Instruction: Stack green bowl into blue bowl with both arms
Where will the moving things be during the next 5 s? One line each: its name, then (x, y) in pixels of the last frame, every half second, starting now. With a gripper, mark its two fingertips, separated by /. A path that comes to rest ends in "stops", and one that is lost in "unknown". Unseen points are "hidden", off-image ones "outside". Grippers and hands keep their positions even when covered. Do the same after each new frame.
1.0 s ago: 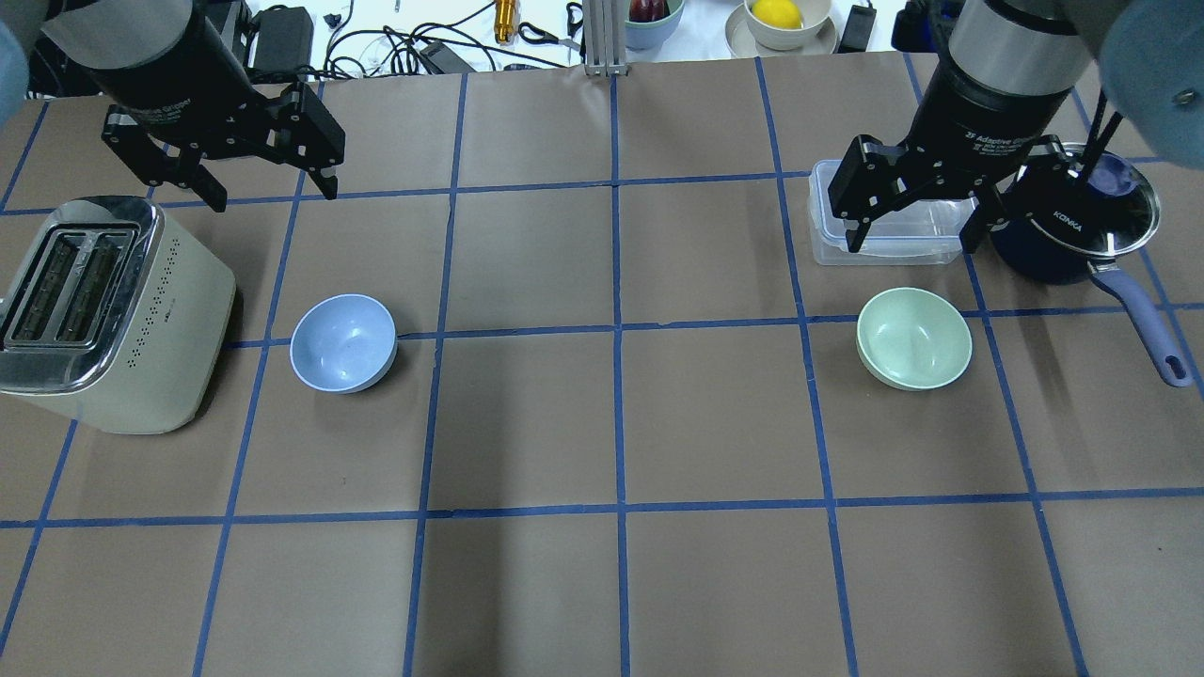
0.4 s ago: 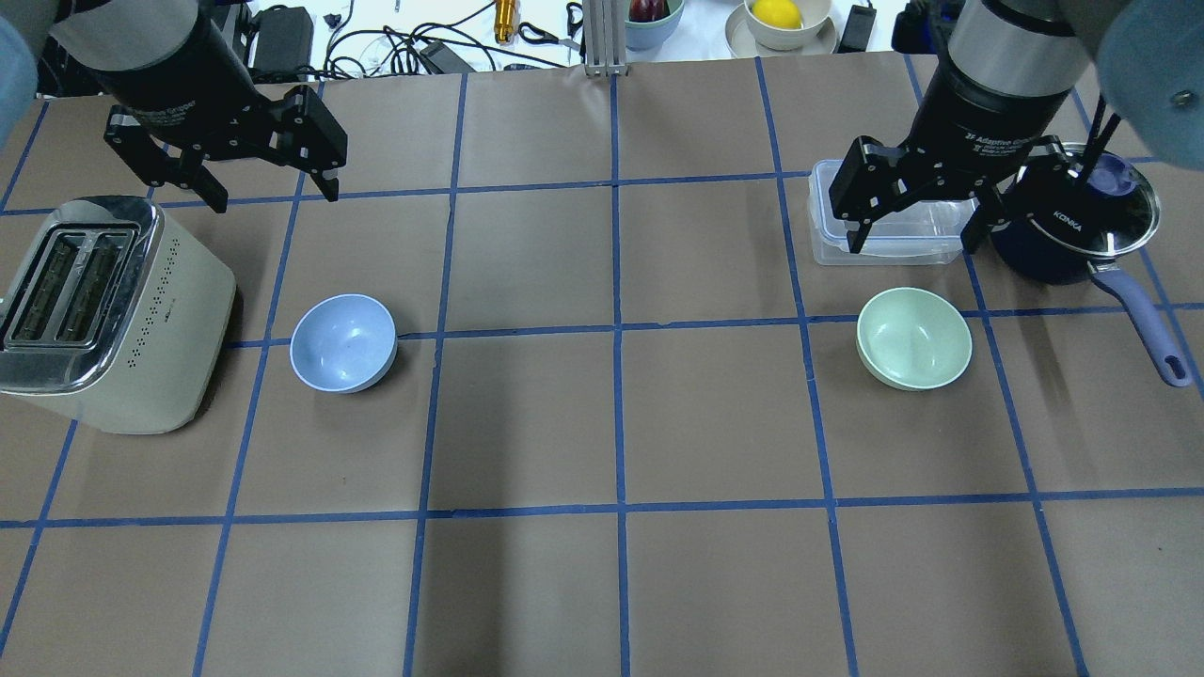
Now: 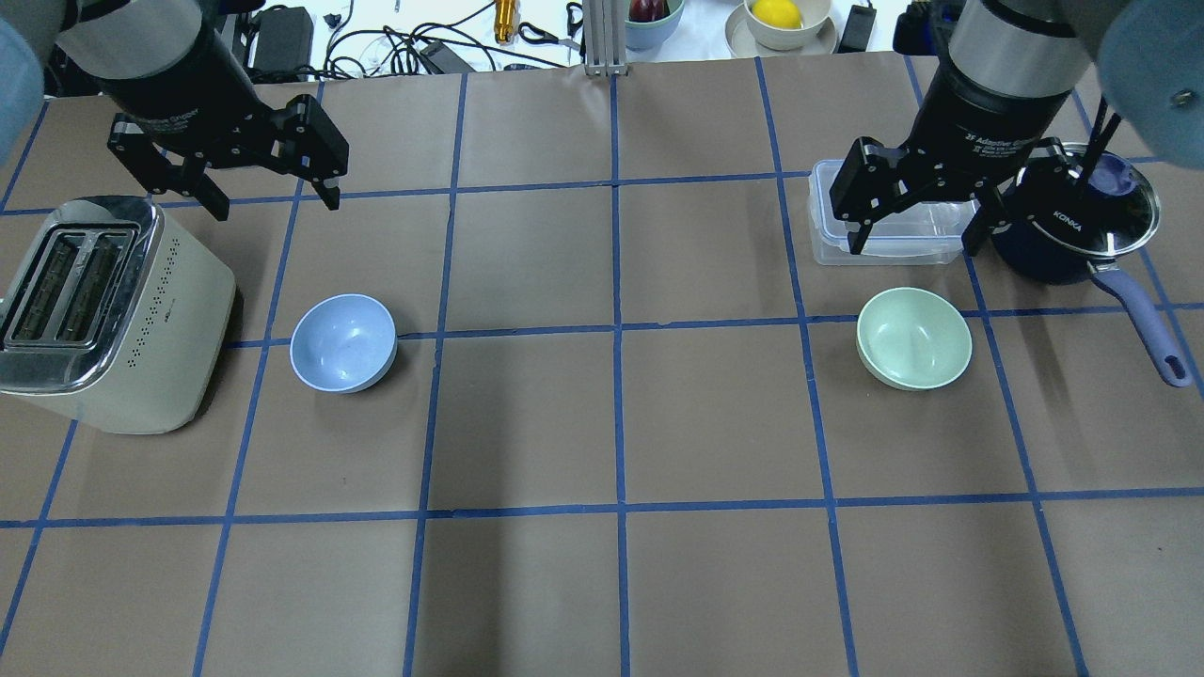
blue bowl: (342, 342) (342, 342) (344, 341) (351, 337) (398, 318) (487, 315) (578, 328) (592, 326) (597, 323) stops
green bowl: (914, 338) (914, 338) (914, 338) (914, 338) (914, 338) (912, 338) (907, 338) (893, 320) (877, 299) (862, 278) (683, 280)
robot's left gripper: (249, 238)/(345, 228) (327, 296)/(403, 289) (355, 334)/(418, 330) (393, 337)/(407, 336) (454, 303)/(458, 303) (586, 311)/(590, 310) (625, 314)/(628, 313) (635, 305)/(653, 302) (532, 246)/(600, 232) (369, 213)/(451, 204) (271, 226)/(367, 227)
robot's right gripper: (855, 247)/(961, 251) (882, 241)/(984, 244) (964, 256)/(1050, 265) (938, 303)/(1012, 310) (925, 321)/(996, 328) (919, 341)/(979, 346) (940, 347)/(956, 348) (958, 328)/(962, 328) (956, 302)/(960, 302) (871, 285)/(874, 286) (732, 289)/(736, 290)

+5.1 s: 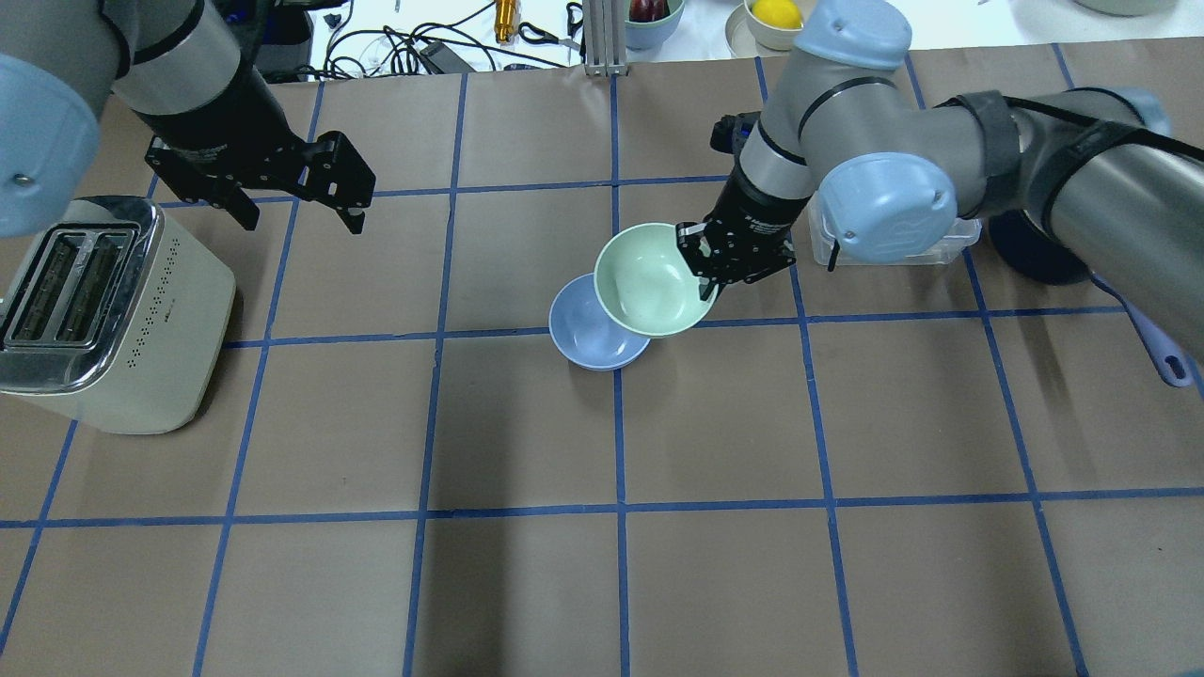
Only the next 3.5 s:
green bowl: (655, 280) (602, 301) (600, 303) (599, 305) stops
robot's left gripper: (262, 223)/(359, 225) (246, 204)/(344, 206) (253, 212)/(351, 215) stops
robot's right gripper: (712, 294)/(716, 294) (644, 320)/(647, 321) (636, 324)/(640, 325) (647, 320)/(651, 321) (640, 312)/(662, 316) (692, 243)/(767, 260) (821, 240)/(915, 243) (837, 247)/(939, 251)

